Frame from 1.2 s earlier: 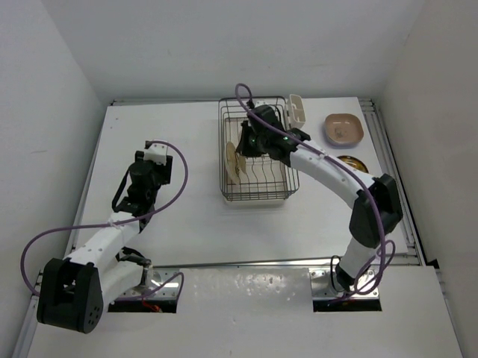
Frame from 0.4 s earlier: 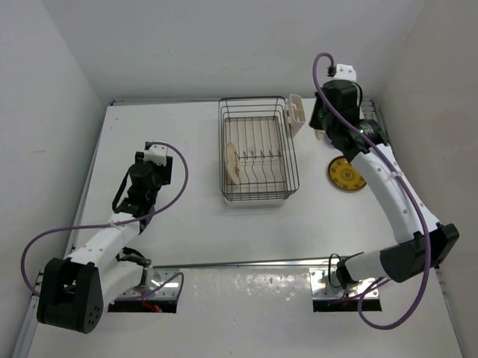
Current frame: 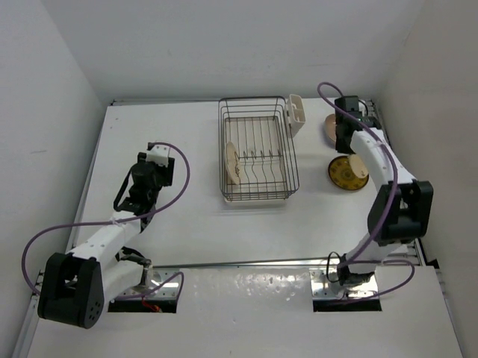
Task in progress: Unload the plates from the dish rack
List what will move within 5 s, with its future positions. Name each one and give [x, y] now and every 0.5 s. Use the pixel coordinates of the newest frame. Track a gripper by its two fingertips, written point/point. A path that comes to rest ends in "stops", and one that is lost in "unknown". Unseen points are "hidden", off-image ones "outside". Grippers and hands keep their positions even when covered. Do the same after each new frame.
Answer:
cream plate with small motifs: [357, 164] [355, 171] stops
cream plate with dark patch: [232, 163] [232, 163] [232, 163] [232, 163] [232, 163] [232, 163] [232, 163] [232, 163] [232, 163] [247, 145] [266, 122]
robot's left gripper: [151, 163]/[167, 166] [151, 164]/[168, 167] [151, 164]/[168, 168] [151, 164]/[168, 168] [151, 164]/[168, 168] [152, 164]/[168, 168] [153, 161]/[169, 165] [156, 175]/[171, 182] [158, 177]/[174, 184] stops
robot's right gripper: [349, 152]/[351, 152] [343, 166]/[344, 166] [337, 170]/[344, 169] [336, 170]/[350, 168] [333, 167]/[353, 167] [342, 128]/[355, 132] [225, 144]/[239, 138] [219, 160]/[229, 156] [225, 159]/[229, 158] [231, 149]/[232, 149] [259, 117]/[260, 117]

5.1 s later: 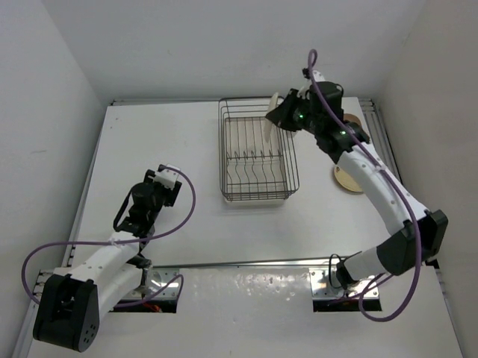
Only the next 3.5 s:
cream plate with dark patch: [270, 117] [355, 146] [361, 174] [358, 173] [355, 172] stops
robot's right gripper: [269, 114]/[270, 115] [356, 149]/[357, 149] [351, 172]/[352, 172] [345, 171]/[346, 171] [343, 171]/[344, 170] [332, 173]/[348, 168] [356, 163]/[379, 177] [382, 199]/[395, 227]

